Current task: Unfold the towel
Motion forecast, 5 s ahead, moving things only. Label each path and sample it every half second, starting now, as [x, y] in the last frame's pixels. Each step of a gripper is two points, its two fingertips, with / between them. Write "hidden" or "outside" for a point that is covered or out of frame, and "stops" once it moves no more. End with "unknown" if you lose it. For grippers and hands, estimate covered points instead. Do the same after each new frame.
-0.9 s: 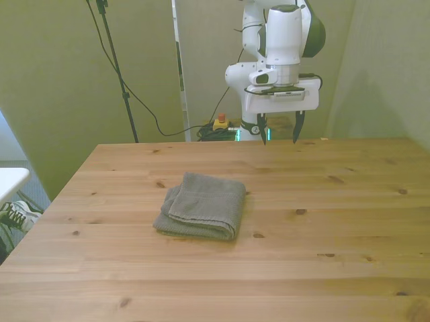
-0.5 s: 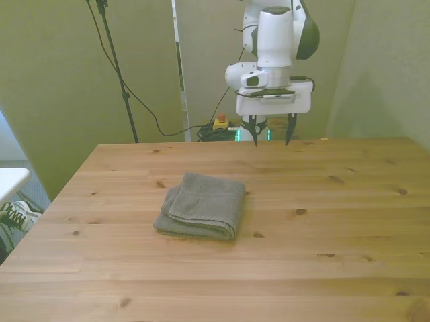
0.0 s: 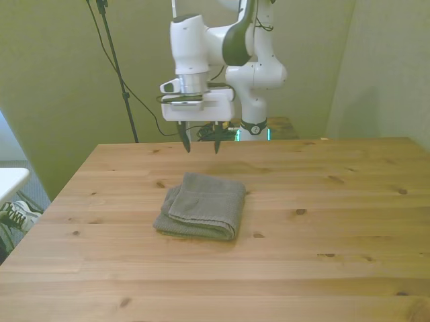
gray towel: [202, 207] [202, 207] [202, 207] [202, 207] [203, 207] [203, 207] [204, 207] [206, 207] [212, 205] [218, 207] [232, 213]
gripper: [185, 150]/[210, 150] [167, 169]/[190, 164] [177, 180]/[201, 172] [189, 183]/[213, 172] [190, 184]/[213, 174] [193, 183]/[209, 175] [199, 179]/[203, 177] [201, 176]/[201, 176] [225, 166]/[225, 166] [257, 162]/[257, 162] [292, 174]/[292, 174]

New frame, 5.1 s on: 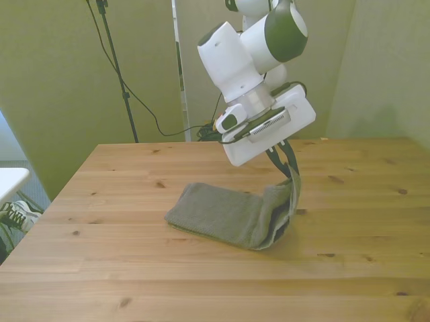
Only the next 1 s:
gray towel: [236, 215] [249, 217] [256, 223]
gripper: [294, 178]/[294, 178] [303, 181]/[304, 181] [294, 181]/[309, 174]

